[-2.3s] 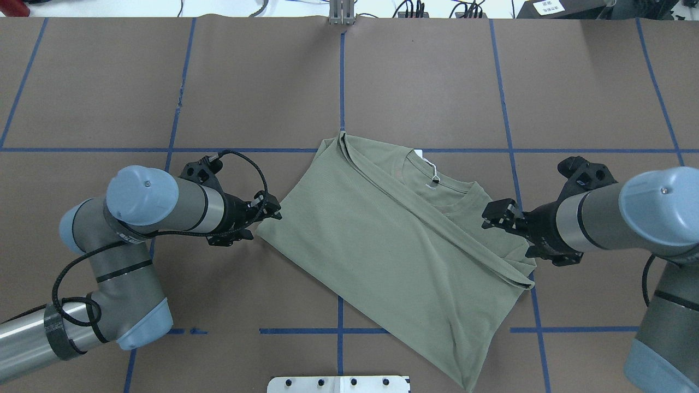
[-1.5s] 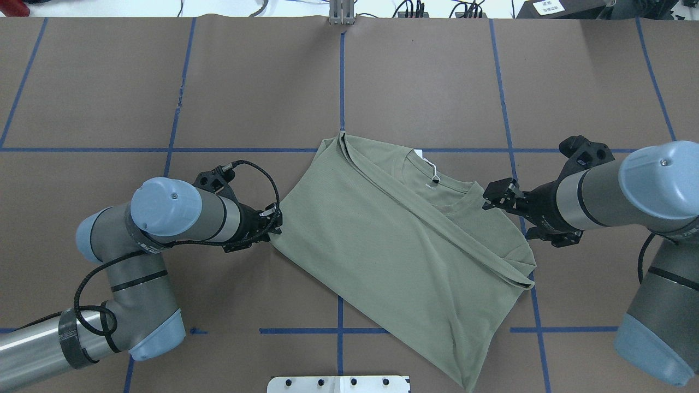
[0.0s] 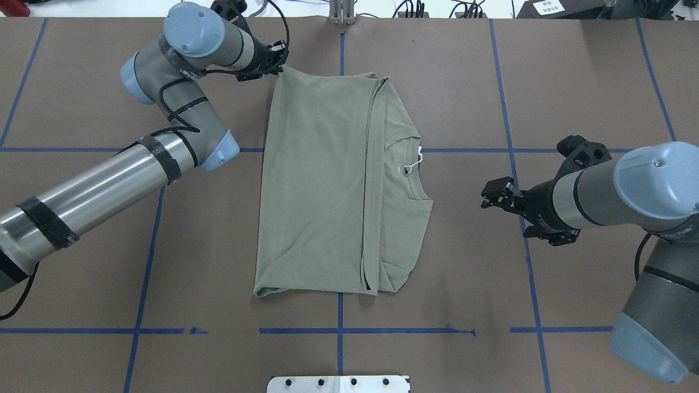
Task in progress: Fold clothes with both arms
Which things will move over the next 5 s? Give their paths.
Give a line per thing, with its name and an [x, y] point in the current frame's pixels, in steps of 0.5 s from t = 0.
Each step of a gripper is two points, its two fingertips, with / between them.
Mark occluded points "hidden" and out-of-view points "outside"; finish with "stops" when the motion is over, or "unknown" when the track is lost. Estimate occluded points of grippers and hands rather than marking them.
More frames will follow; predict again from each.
robot's left gripper: [277, 71]/[279, 70] [240, 84]/[259, 72] [214, 92]/[233, 81] [206, 98]/[225, 86] stops
robot's right gripper: [483, 204]/[522, 231] [436, 202]/[475, 226] [373, 230]/[417, 241] [352, 255]/[395, 251] [353, 273]/[393, 260] [363, 286]/[399, 271] [397, 286]/[432, 269] [434, 285]/[471, 266] [384, 265]/[421, 256] [368, 249]/[399, 248] [375, 247]/[399, 246]

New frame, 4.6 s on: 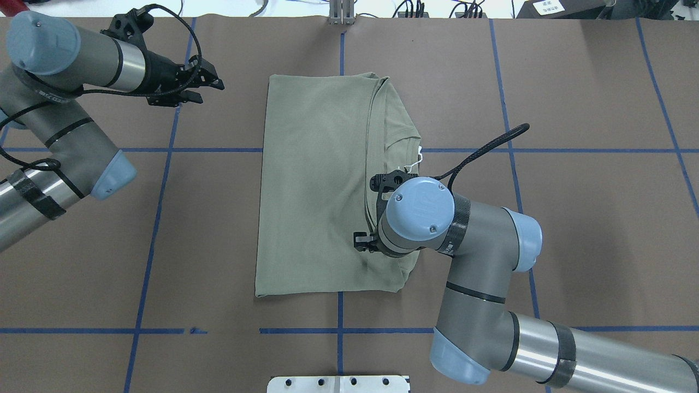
robot's right gripper: [371, 248]/[398, 248] [376, 247]/[398, 246] [385, 247]/[394, 247] [390, 248]/[391, 248] [407, 253]/[407, 253] [409, 259]/[411, 259] [399, 255]/[425, 257] [392, 253]/[420, 266] [388, 261]/[415, 277] stops

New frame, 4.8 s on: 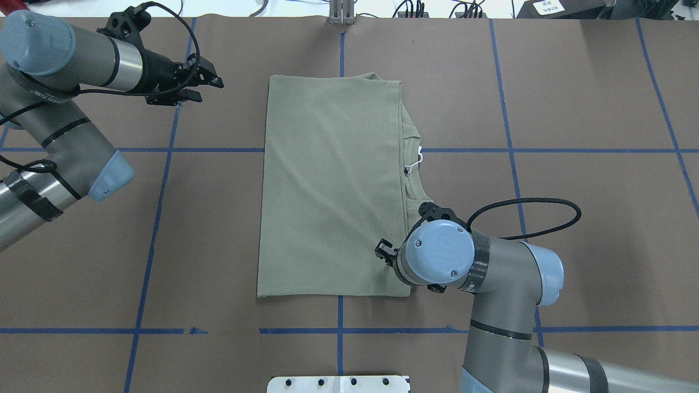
olive green T-shirt: [339, 187] [339, 187] [339, 187] [339, 187] [343, 193] [347, 199] stops
robot's left gripper: [202, 97]/[222, 84] [202, 97]/[222, 84] [201, 98]/[221, 85] [199, 99]/[219, 86] [210, 118]/[230, 102] [255, 176]/[275, 157] [272, 245]/[293, 226] [270, 289]/[293, 269] [269, 306]/[292, 286] [267, 316]/[290, 298] [269, 317]/[287, 302]
robot's right gripper: [390, 262]/[416, 278] [389, 259]/[414, 276] [392, 260]/[413, 275] [401, 267]/[404, 268] [406, 273]/[408, 274] [416, 277]/[419, 278] stops

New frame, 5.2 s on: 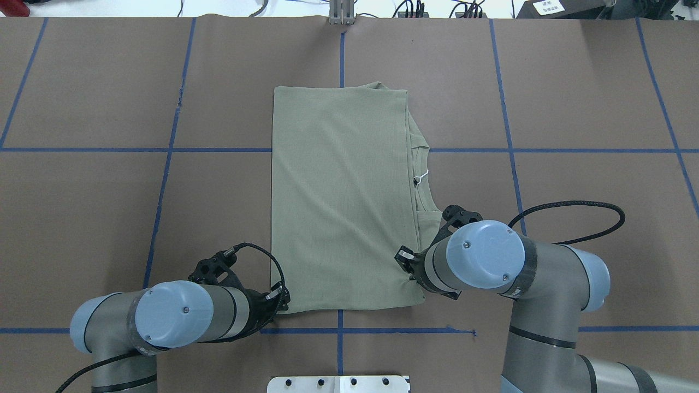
olive green T-shirt: [348, 200] [348, 200] [349, 212] [348, 235] [343, 204] [346, 192] [342, 183] stops
robot's left gripper: [269, 317]/[287, 302] [281, 309]/[282, 308] [289, 321]/[291, 320] [301, 347]/[301, 346] [293, 248]/[294, 247] [286, 181]/[287, 180] [272, 148]/[273, 147] [262, 142]/[263, 141] [247, 130]/[254, 126] [236, 119]/[256, 107] [226, 115]/[247, 103]
robot's right gripper: [413, 276]/[416, 278] [415, 277]/[417, 278] [415, 276]/[418, 277] [427, 275]/[430, 277] [408, 213]/[410, 215] [397, 169]/[399, 171] [387, 143]/[389, 145] [381, 136]/[383, 138] [375, 114]/[392, 127] [372, 91]/[404, 114] [390, 110]/[423, 132]

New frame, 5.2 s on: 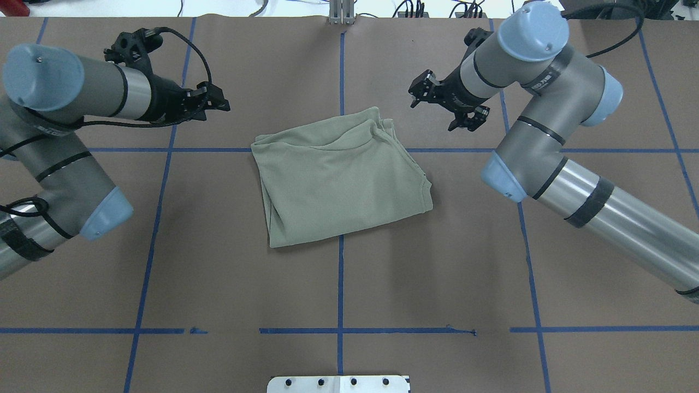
robot's left gripper: [207, 115]/[229, 106] [128, 98]/[153, 101] [24, 58]/[55, 73] outside/[5, 88] outside outside outside outside outside outside outside
robot's right gripper: [414, 105]/[448, 126] [515, 92]/[552, 102] [618, 93]/[659, 89] [674, 125]/outside [689, 135]/outside [696, 145]/outside [696, 146]/outside [697, 146]/outside outside outside outside

